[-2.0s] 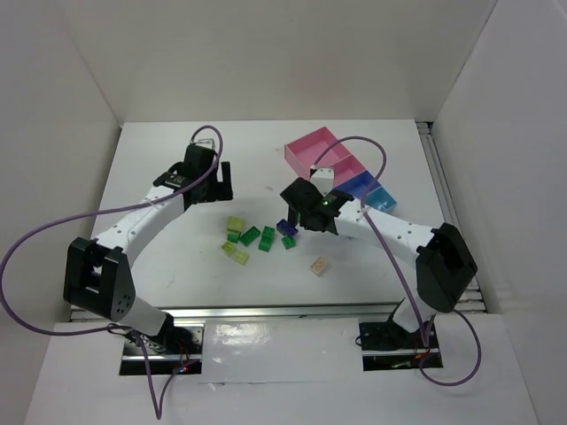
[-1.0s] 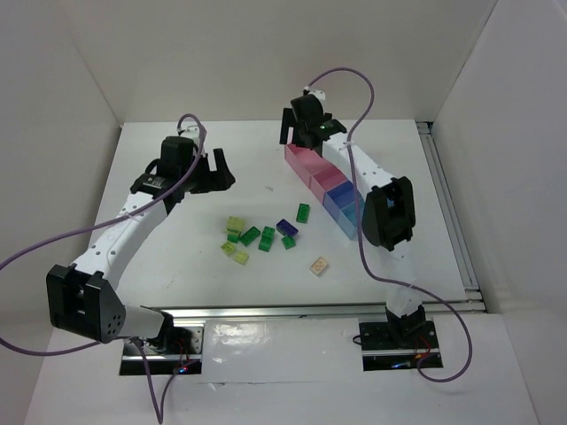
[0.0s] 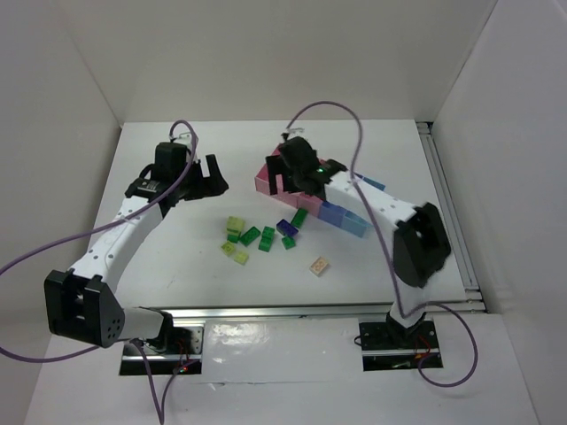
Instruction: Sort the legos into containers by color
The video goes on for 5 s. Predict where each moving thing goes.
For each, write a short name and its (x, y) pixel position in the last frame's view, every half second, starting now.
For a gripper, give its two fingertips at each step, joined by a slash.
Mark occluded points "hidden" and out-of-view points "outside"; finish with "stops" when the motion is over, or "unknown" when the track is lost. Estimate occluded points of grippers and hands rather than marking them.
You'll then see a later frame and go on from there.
tan brick: (319, 266) (319, 266) hidden hidden hidden hidden (319, 186) hidden hidden (319, 186) (319, 186)
robot's left gripper: (196, 190)/(223, 186) (198, 195)/(224, 191) (201, 196)/(228, 193) (203, 197)/(229, 193) (202, 197)/(228, 193) (202, 197)/(228, 193) (202, 204)/(228, 202) (216, 225)/(241, 226) (208, 238)/(233, 228) (168, 234)/(191, 217) (166, 232)/(188, 215)
robot's right gripper: (275, 186)/(303, 182) (305, 256)/(331, 263) (308, 265)/(324, 271) (305, 233)/(315, 236) (337, 189)/(347, 193) (317, 179)/(338, 185) (322, 177)/(337, 181) (314, 198)/(338, 203) (287, 216)/(312, 212) (239, 264)/(256, 246) (236, 260)/(242, 253)

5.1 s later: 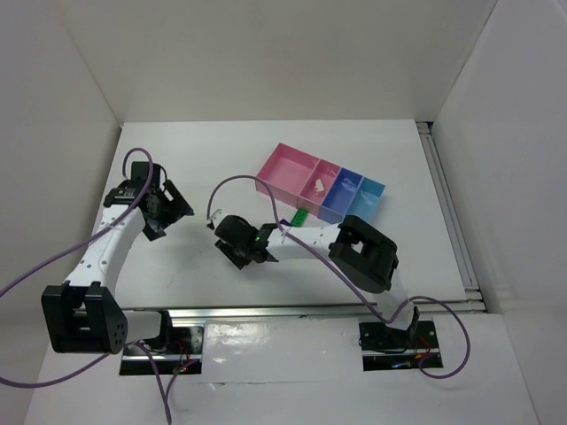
dark blue brick: (286, 228) (286, 228) (286, 228) (286, 228) (286, 228) (287, 228) (287, 228) (289, 225) (294, 222) (303, 221) (303, 221)
robot's left gripper: (165, 232)/(188, 215) (176, 222)/(199, 206) (231, 189)/(259, 189) (250, 205)/(276, 209) (232, 196)/(258, 195) (184, 191)/(209, 180) (186, 194)/(211, 183) (190, 194)/(214, 183) (240, 190)/(256, 191) (278, 210)/(283, 218) (289, 216)/(290, 222)
robot's right gripper: (236, 260)/(243, 253) (287, 209)/(297, 207) (353, 188)/(363, 192) (357, 196)/(377, 203) (298, 211)/(321, 205) (272, 224)/(289, 214) (277, 227)/(287, 220) (280, 228)/(288, 223) (291, 201)/(297, 197) (293, 213)/(295, 210) (292, 213)/(294, 210)

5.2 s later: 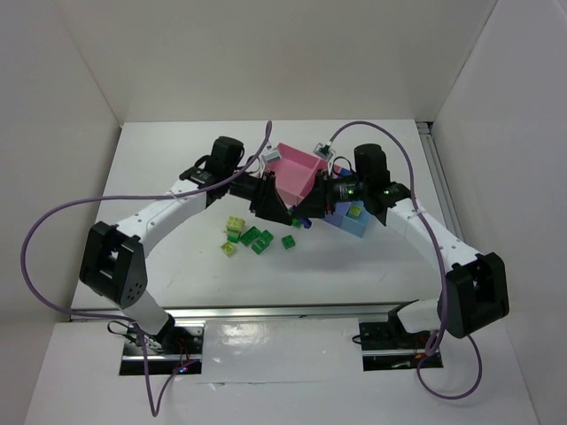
dark blue brick: (303, 220) (307, 215) (324, 199) (339, 195) (337, 206) stops
small green brick: (291, 218) (289, 215) (287, 211) hidden (275, 182) hidden hidden hidden hidden (275, 182) (275, 182)
long green brick: (299, 218) (299, 218) (299, 218) (299, 218) (299, 218) (299, 218) hidden hidden hidden (284, 182) (287, 178)
robot's left gripper: (290, 217)/(291, 221) (289, 218)/(289, 218) (282, 194)/(282, 194) (274, 172)/(287, 170) (265, 184)/(284, 185) (268, 218)/(290, 224) (284, 215)/(303, 221) (290, 218)/(294, 220) (287, 164)/(291, 165) (268, 195)/(288, 199) (279, 231)/(300, 229)
robot's right gripper: (292, 214)/(294, 211) (292, 213)/(295, 210) (319, 184)/(326, 186) (340, 183)/(348, 187) (339, 179)/(355, 185) (345, 192)/(365, 200) (350, 195)/(370, 203) (353, 193)/(373, 202) (353, 194)/(373, 203) (353, 202)/(373, 209) (352, 203)/(372, 210)

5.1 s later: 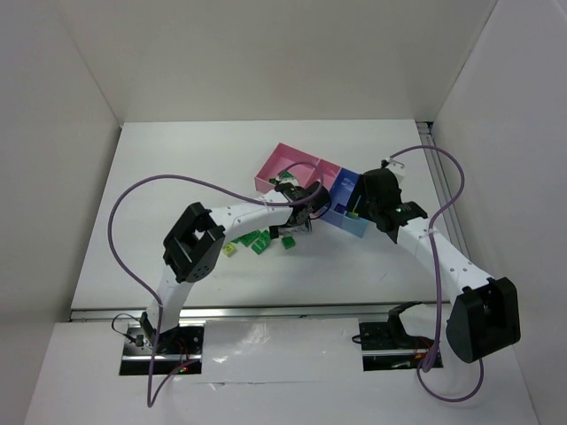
small green brick: (288, 242) (288, 240) (290, 221) (287, 169) hidden hidden hidden hidden (284, 188) hidden (284, 188)
long green brick: (250, 236) (250, 236) (250, 236) (250, 236) (250, 236) (250, 236) (250, 236) (250, 236) (250, 236) (262, 237) (279, 195)
small green brick: (259, 246) (259, 246) (259, 246) (259, 246) (259, 246) (259, 246) (263, 248) (263, 248) (263, 248) (272, 250) (276, 251)
small green brick: (266, 237) (266, 237) (266, 237) (266, 237) (266, 237) (266, 238) (272, 245) (272, 245) (272, 245) (279, 252) (283, 255)
lime and green brick stack: (235, 228) (235, 228) (235, 228) (235, 228) (235, 228) (235, 228) (235, 228) (231, 228) (225, 227) stops
robot's left gripper: (277, 235)/(297, 232) (282, 240)/(292, 238) (285, 218)/(290, 217) (276, 166)/(296, 159) (259, 205)/(280, 206) (261, 228)/(280, 232) (283, 237)/(297, 242) (250, 227)/(269, 232) (242, 228)/(260, 231) (257, 239)/(265, 241) (279, 198)/(284, 199)

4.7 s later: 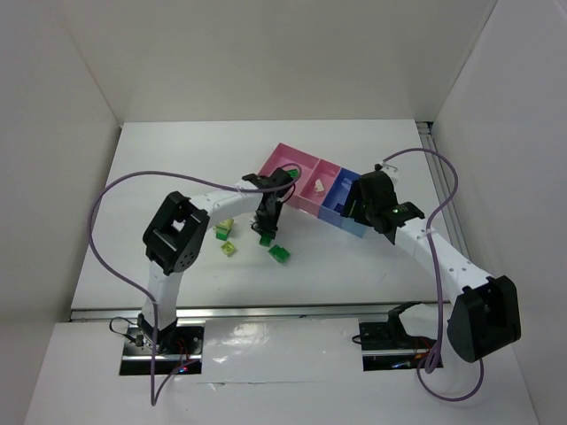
long green brick: (267, 237) (285, 177) (292, 167) stops
small green brick: (276, 251) (276, 251) (276, 251) (276, 251) (276, 253) (278, 251) (265, 220) (274, 228) (272, 229) (271, 199) (287, 169)
small green brick: (283, 255) (283, 255) (283, 255) (283, 255) (282, 256) (283, 253) (271, 210) (283, 219) (283, 220) (291, 199) (303, 176)
robot's left gripper: (263, 234)/(268, 236) (284, 171)/(289, 172) (271, 178)/(288, 179) (265, 241)/(293, 235) (268, 259)/(284, 252) (277, 257)/(283, 255) (258, 213)/(262, 213) (274, 223)/(274, 224) (273, 225)/(273, 226) (263, 194)/(264, 195) (285, 166)/(298, 163)
robot's right gripper: (346, 210)/(366, 217) (346, 210)/(367, 217) (348, 209)/(369, 216) (343, 211)/(364, 217) (343, 211)/(364, 218) (342, 211)/(364, 218) (312, 215)/(330, 216) (288, 214)/(297, 210) (278, 228)/(280, 225) (286, 206)/(292, 204) (309, 163)/(318, 166)

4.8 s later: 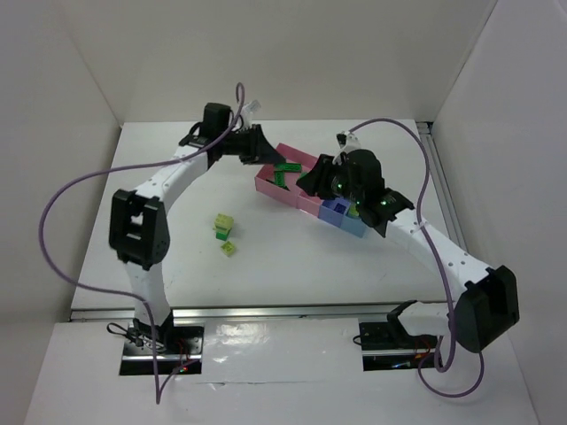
lime brick: (229, 249) (229, 249) (229, 249) (229, 249) hidden hidden hidden (318, 199) (335, 195) (345, 196) (354, 197)
small green brick: (279, 166) (294, 173) hidden (301, 173) (301, 173) (301, 173) hidden hidden hidden hidden hidden
small green brick: (303, 176) hidden (295, 187) (296, 187) (297, 187) (297, 187) hidden hidden (297, 187) stops
robot's left gripper: (278, 163)/(281, 163) (275, 165)/(295, 161) (204, 201)/(227, 195) (212, 251)/(233, 242) (221, 251)/(229, 246) (269, 232)/(273, 231) (307, 203)/(311, 203) (316, 194)/(319, 195) (332, 190)/(335, 191) (335, 193)/(338, 194) (341, 193)/(344, 193)
robot's right gripper: (299, 182)/(307, 182) (307, 163)/(317, 165) (283, 163)/(302, 165) (282, 175)/(306, 176) (299, 192)/(323, 193) (324, 194)/(349, 199) (360, 195)/(384, 208) (355, 194)/(376, 206) (367, 185)/(385, 199) (370, 182)/(389, 196) (378, 180)/(396, 196)

